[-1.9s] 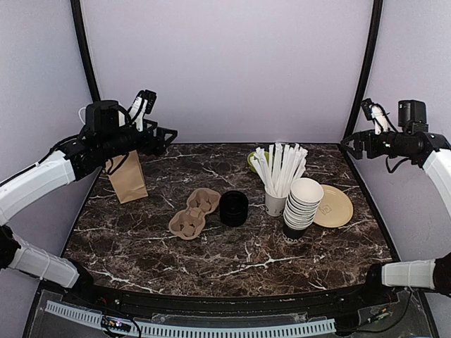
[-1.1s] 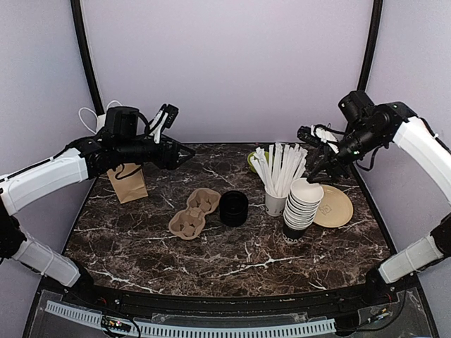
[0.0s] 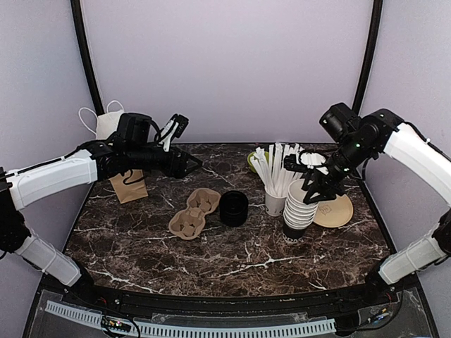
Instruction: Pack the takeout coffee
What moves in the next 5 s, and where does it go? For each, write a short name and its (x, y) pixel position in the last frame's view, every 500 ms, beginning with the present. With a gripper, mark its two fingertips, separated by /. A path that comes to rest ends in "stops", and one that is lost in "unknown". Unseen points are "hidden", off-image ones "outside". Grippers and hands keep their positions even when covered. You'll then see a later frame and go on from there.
black paper coffee cup: (302, 197) (301, 199) (303, 197) (304, 176) (300, 161) (262, 199) (229, 241) (218, 238) stops
left gripper: (202, 163)/(198, 167) (203, 166)/(200, 169) (208, 171)/(204, 175) (212, 177)/(208, 181) (212, 179)/(208, 183) (200, 167)/(197, 172) (180, 159)/(177, 164) (180, 166)/(176, 171) (181, 168)/(177, 173) (185, 170)/(181, 175) (187, 171)/(183, 176)
right gripper: (304, 192)/(306, 203) (306, 199)/(307, 207) (308, 198)/(310, 203) (311, 175)/(313, 180) (309, 160)/(311, 165) (271, 195)/(274, 199) (235, 238)/(239, 242) (227, 238)/(231, 243) (227, 217)/(232, 225) (269, 217)/(271, 229) (296, 215)/(295, 227)

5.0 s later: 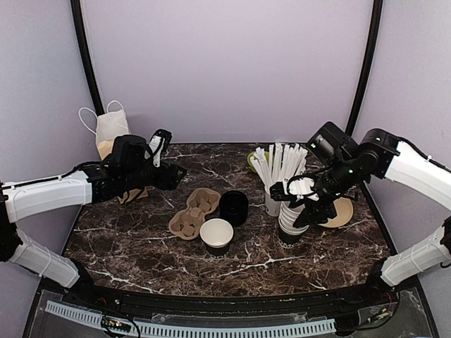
stack of paper cups: (293, 218) (294, 218) (308, 213) (338, 200) (357, 210) (369, 200) (374, 195) stops
tan plate: (328, 206) (328, 206) (328, 206) (334, 197) (336, 196) (330, 201) stops
left gripper: (187, 170)/(183, 175) (187, 170)/(184, 175) (189, 172)/(185, 177) (190, 173)/(186, 178) (190, 173)/(187, 177) (189, 176)/(185, 181) (189, 177)/(185, 182) (189, 177)/(186, 182) (191, 183)/(187, 187) (201, 169)/(199, 173) (220, 179)/(216, 183)
right gripper: (296, 214)/(295, 226) (297, 213)/(296, 222) (309, 209)/(311, 215) (340, 193)/(342, 198) (355, 204)/(358, 209) (366, 196)/(369, 201) (368, 192)/(371, 197) (370, 182)/(375, 187) (356, 165)/(367, 170) (281, 187)/(284, 195) (266, 187)/(269, 193)

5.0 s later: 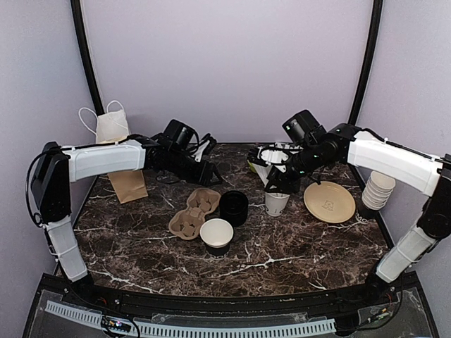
black cup lid: (233, 201) (233, 201) (233, 201) (233, 201) (233, 201) (234, 204) (234, 204) (234, 204) (234, 204) (233, 195) (230, 141)
left gripper: (222, 180)/(218, 184) (225, 187)/(220, 192) (226, 191)/(222, 196) (226, 192)/(222, 196) (226, 191)/(223, 195) (229, 188)/(225, 192) (231, 189)/(227, 194) (233, 193)/(228, 199) (235, 197)/(230, 204) (236, 193)/(232, 199) (235, 145)/(232, 151)
right gripper: (266, 187)/(268, 193) (266, 189)/(269, 194) (266, 190)/(270, 196) (267, 190)/(270, 196) (267, 191)/(270, 196) (267, 192)/(270, 197) (268, 191)/(271, 196) (269, 189)/(273, 194) (271, 187)/(275, 192) (271, 187)/(275, 192) (266, 126)/(264, 135)

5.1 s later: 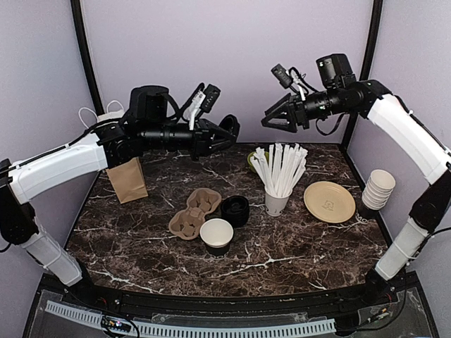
black paper coffee cup: (216, 237) (216, 237) (216, 237) (216, 237) (216, 237) (216, 237) (216, 237) (216, 237) (216, 237) (220, 236) (229, 233)
black cup lid: (229, 130) (221, 114) (227, 118) (230, 117) (230, 119) (232, 122) (239, 130) (247, 142) (254, 151) (254, 157) (252, 168)
left gripper: (235, 135)/(233, 142) (225, 115)/(224, 121) (230, 119)/(228, 125) (232, 118)/(230, 124) (234, 120)/(232, 125) (236, 125)/(234, 129) (223, 154)/(222, 161) (204, 195)/(205, 203) (194, 226)/(195, 238) (205, 230)/(205, 246) (215, 229)/(214, 246)
right gripper: (265, 113)/(261, 123) (260, 111)/(253, 123) (244, 117)/(234, 133) (239, 115)/(229, 131) (235, 117)/(228, 133) (236, 116)/(232, 132) (242, 124)/(241, 138) (251, 136)/(251, 149) (258, 146)/(259, 158) (258, 152)/(259, 164) (256, 163)/(258, 175)

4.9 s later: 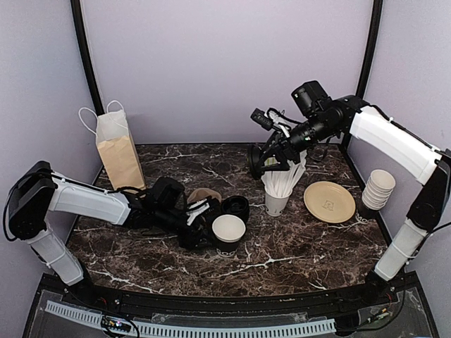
black cup lid: (255, 162) (243, 185) (233, 215) (234, 223) (235, 225) (235, 223) (233, 224) (236, 229) (272, 245) (282, 249) (283, 250)
left gripper: (215, 229)/(214, 246) (212, 228)/(213, 245) (180, 210)/(188, 224) (175, 205)/(184, 220) (173, 202)/(183, 218) (173, 202)/(183, 218) (174, 202)/(183, 218) (178, 206)/(186, 221) (181, 207)/(190, 220) (185, 194)/(194, 205) (189, 185)/(199, 196)
right gripper: (259, 158)/(261, 169) (247, 180)/(250, 193) (236, 208)/(240, 222) (235, 215)/(241, 228) (235, 218)/(242, 231) (235, 216)/(242, 230) (233, 217)/(241, 231) (232, 222)/(239, 234) (232, 226)/(238, 236) (276, 241)/(284, 250) (282, 249)/(291, 258)

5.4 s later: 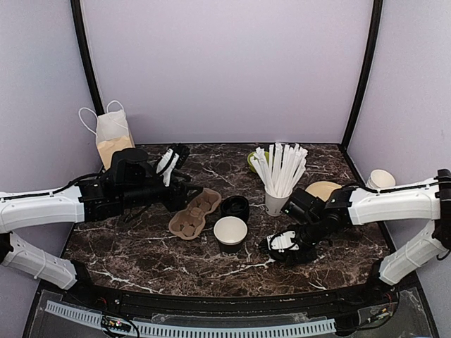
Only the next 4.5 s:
black cup lid: (283, 251) (285, 251) (285, 250) (279, 216) (273, 182) (268, 151) stops
left gripper: (192, 178)/(203, 189) (192, 178)/(203, 189) (192, 176)/(203, 187) (208, 162)/(223, 181) (225, 147)/(244, 174) (241, 134)/(263, 168) (251, 135)/(271, 169) (256, 135)/(275, 168) stops
right gripper: (281, 254)/(290, 263) (281, 254)/(289, 263) (281, 252)/(288, 261) (279, 216)/(284, 223) (277, 179)/(279, 185) (276, 146)/(276, 151) stops

